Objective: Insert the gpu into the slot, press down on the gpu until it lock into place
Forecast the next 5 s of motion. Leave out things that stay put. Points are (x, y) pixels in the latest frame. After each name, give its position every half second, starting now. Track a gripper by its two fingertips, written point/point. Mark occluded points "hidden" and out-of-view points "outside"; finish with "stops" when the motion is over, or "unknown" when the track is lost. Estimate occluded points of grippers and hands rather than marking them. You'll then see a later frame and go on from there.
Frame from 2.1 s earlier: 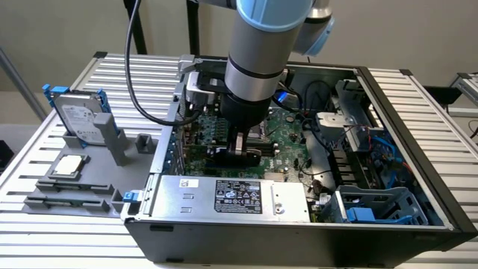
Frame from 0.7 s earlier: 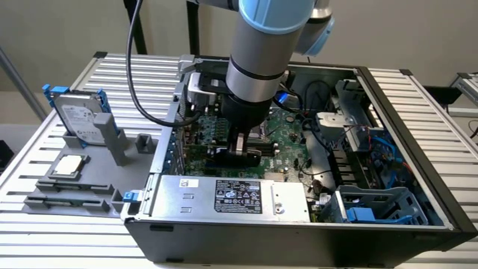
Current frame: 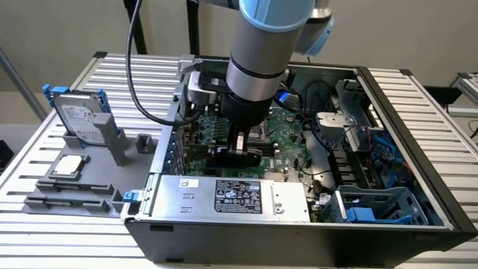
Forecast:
gripper: (232, 146)/(231, 156) (232, 139)/(232, 149) (231, 136)/(231, 142) (226, 138)/(226, 138) (226, 140)/(226, 140) (225, 142)/(225, 142) (224, 144)/(224, 145) (224, 146)/(224, 146) (224, 142)/(224, 142) (222, 140)/(222, 140) (219, 142)/(219, 142)

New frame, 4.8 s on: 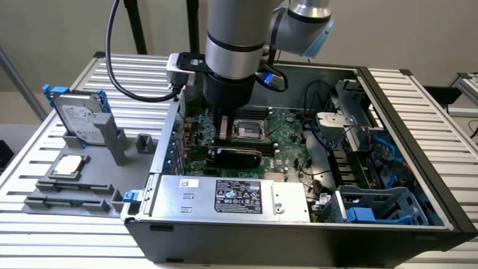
gripper: (220, 141)/(220, 141) (216, 142)/(216, 143) (209, 142)/(209, 142) (202, 141)/(202, 142) (199, 140)/(199, 141) (196, 139)/(196, 140) (194, 139)/(194, 139) (193, 139)/(193, 139) (191, 138)/(191, 138) stops

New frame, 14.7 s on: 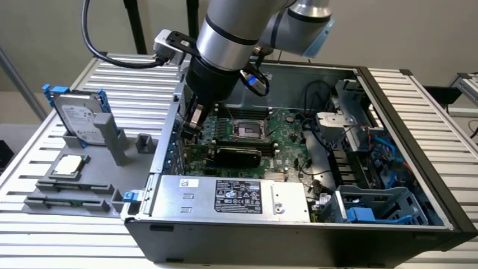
gripper: (188, 135)/(188, 135) (188, 134)/(188, 134) (187, 134)/(187, 134) (187, 134)/(187, 134) (186, 134)/(186, 134) (186, 134)/(186, 134) (185, 135)/(185, 135) (185, 134)/(185, 134) (187, 131)/(187, 132) (194, 133)/(194, 133) (203, 134)/(203, 135)

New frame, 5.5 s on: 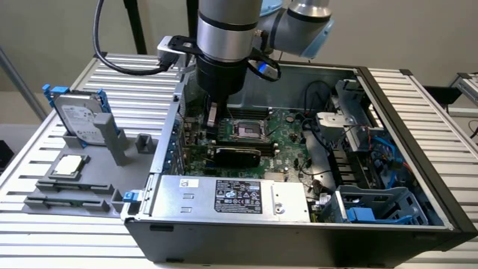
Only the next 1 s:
gripper: (212, 135)/(212, 136) (220, 136)/(220, 136) (225, 135)/(225, 135)

